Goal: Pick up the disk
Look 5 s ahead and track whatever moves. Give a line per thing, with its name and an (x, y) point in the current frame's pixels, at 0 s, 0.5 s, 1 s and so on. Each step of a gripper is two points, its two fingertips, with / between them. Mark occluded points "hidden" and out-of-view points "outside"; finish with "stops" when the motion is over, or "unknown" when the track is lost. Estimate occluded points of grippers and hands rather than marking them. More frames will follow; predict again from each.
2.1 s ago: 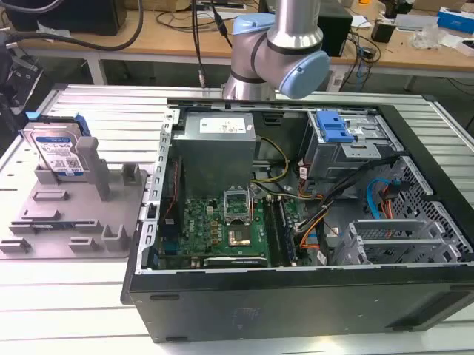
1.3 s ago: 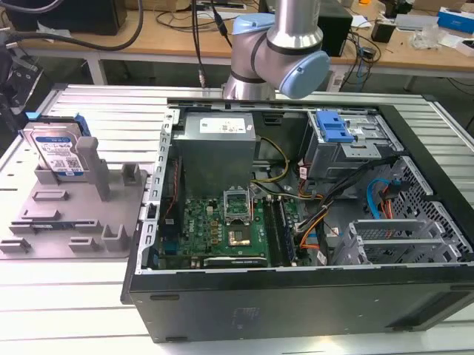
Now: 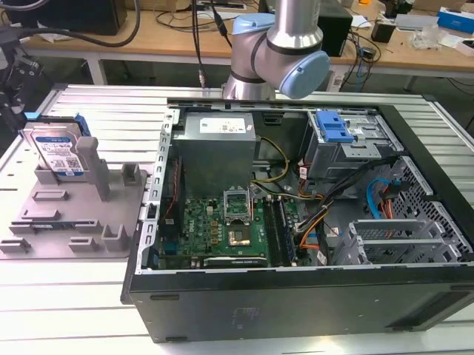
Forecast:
black two-finger gripper: (18, 133)/(26, 125) (15, 132)/(23, 127) (10, 131)/(28, 125) (4, 130)/(36, 122) (5, 131)/(36, 122) (6, 131)/(35, 121) (7, 131)/(35, 121) (7, 132)/(34, 121) stops

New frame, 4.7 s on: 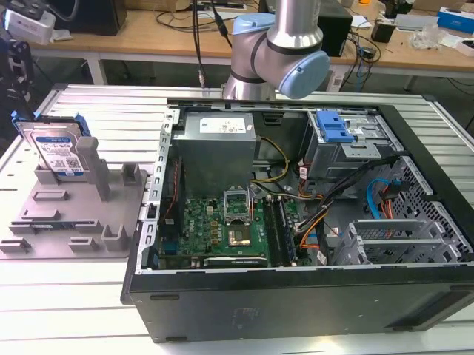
black two-finger gripper: (7, 130)/(32, 120) (7, 130)/(30, 119) (7, 130)/(29, 118) (8, 131)/(28, 116) (15, 127)/(30, 113) (17, 123)/(30, 108) (14, 118)/(27, 104) (9, 119)/(23, 104) (9, 120)/(23, 105) (12, 121)/(26, 106) (15, 123)/(28, 108)

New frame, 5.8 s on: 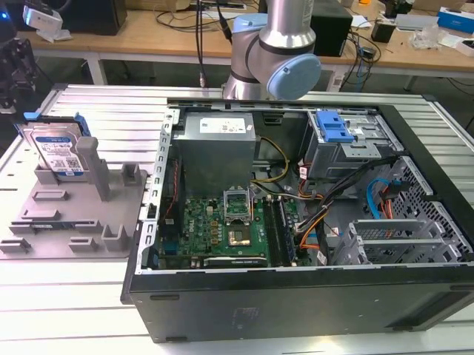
black two-finger gripper: (20, 125)/(33, 110) (22, 128)/(35, 112) (25, 130)/(38, 114) (27, 133)/(40, 116) (29, 135)/(42, 118) (30, 137)/(43, 119) (30, 138)/(44, 120) (33, 138)/(42, 123) (35, 138)/(40, 126) stops

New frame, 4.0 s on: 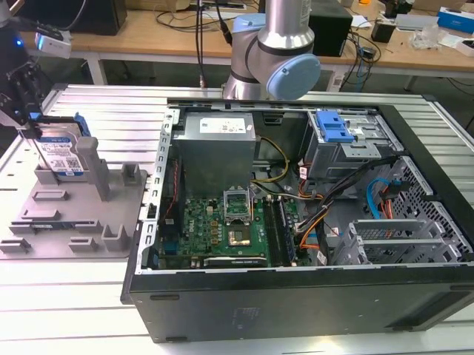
hard disk in blue caddy: (59, 146) (59, 146) (59, 145) (57, 142) (56, 139) (54, 136) (49, 125) (43, 112) (37, 99) (32, 86) (22, 67)
black two-finger gripper: (35, 138)/(40, 126) (35, 138)/(40, 127) (34, 137)/(39, 126) (32, 133)/(37, 122) (30, 129)/(35, 119) (28, 125)/(33, 115) (22, 111)/(26, 100) (15, 94)/(18, 84) (8, 77)/(10, 67) (1, 60)/(2, 50) outside

